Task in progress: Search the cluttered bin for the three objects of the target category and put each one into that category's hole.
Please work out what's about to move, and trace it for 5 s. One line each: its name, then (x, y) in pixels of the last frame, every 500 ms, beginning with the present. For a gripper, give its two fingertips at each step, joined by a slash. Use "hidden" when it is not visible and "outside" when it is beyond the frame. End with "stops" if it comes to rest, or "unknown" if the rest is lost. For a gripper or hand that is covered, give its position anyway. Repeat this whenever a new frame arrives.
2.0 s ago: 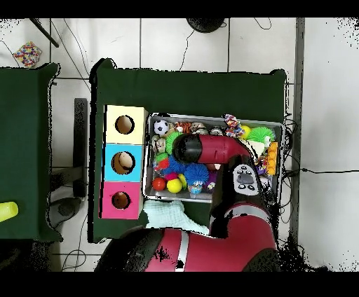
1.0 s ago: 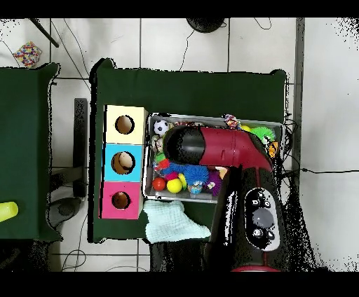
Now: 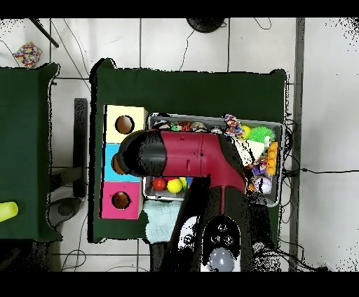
green spiky ball: (176, 134) (181, 136) hidden (203, 131) hidden hidden (206, 129) (203, 133) hidden hidden hidden
gripper: (179, 139)/(179, 139) (189, 147)/(189, 147) (200, 150)/(200, 150) (216, 145)/(216, 145) (223, 137)/(223, 137) (223, 139)/(223, 139) (222, 140)/(222, 141) (224, 143)/(224, 143) (225, 145)/(225, 145) (226, 139)/(226, 140) (227, 131)/(227, 131)

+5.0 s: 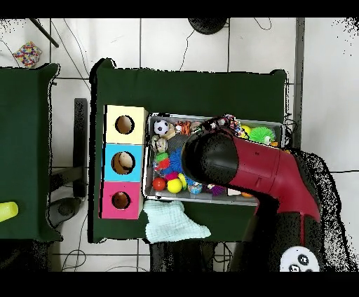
gripper: (227, 131)/(227, 131) (220, 134)/(220, 134) (217, 137)/(217, 138) (213, 136)/(219, 146) (215, 136)/(221, 147) (207, 136)/(213, 146) (198, 132)/(203, 143) (197, 134)/(202, 144) (196, 133)/(201, 144) (191, 136)/(197, 146) (190, 137)/(195, 146)

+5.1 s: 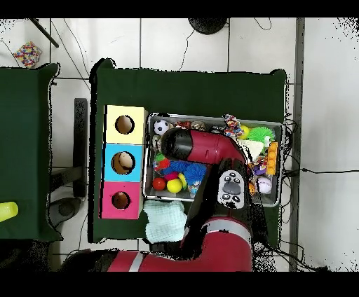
gripper: (189, 136)/(194, 145) (179, 131)/(185, 139) (178, 124)/(185, 134) (180, 108)/(187, 118) (184, 89)/(192, 101) (186, 86)/(194, 98) (179, 90)/(187, 100) (179, 95)/(187, 105) (197, 98)/(205, 108) (213, 99)/(221, 110) (203, 98)/(212, 108)

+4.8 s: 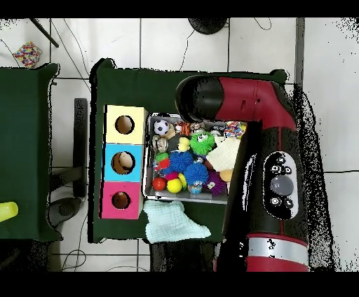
gripper: (209, 98)/(217, 108) (195, 101)/(204, 111) (188, 110)/(196, 119) (185, 112)/(193, 120) (182, 118)/(189, 126) (182, 118)/(189, 126) (184, 122)/(192, 129) (195, 126)/(203, 134) (202, 131)/(210, 139) (199, 140)/(207, 148) (196, 143)/(204, 151)

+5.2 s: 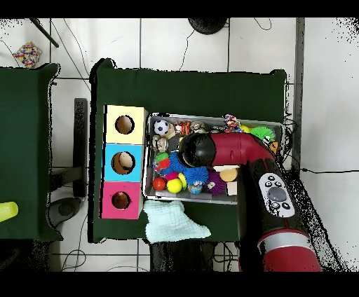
gripper: (197, 143)/(204, 151) (195, 143)/(203, 151) (181, 142)/(190, 149) (165, 142)/(173, 148) (172, 140)/(180, 146) (179, 138)/(187, 143) (186, 130)/(194, 137) (199, 119)/(208, 127) (199, 119)/(208, 127) (191, 120)/(200, 128) (187, 127)/(196, 134)

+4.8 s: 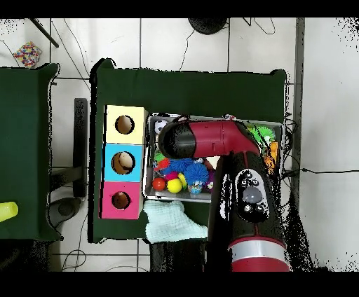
gripper: (189, 124)/(198, 131) (185, 134)/(193, 141) (181, 140)/(190, 146) (182, 137)/(190, 143) (184, 130)/(192, 136) (181, 123)/(189, 130) (185, 130)/(193, 136) (191, 130)/(199, 136) (193, 130)/(200, 138) (186, 137)/(192, 145) (178, 128)/(184, 136)

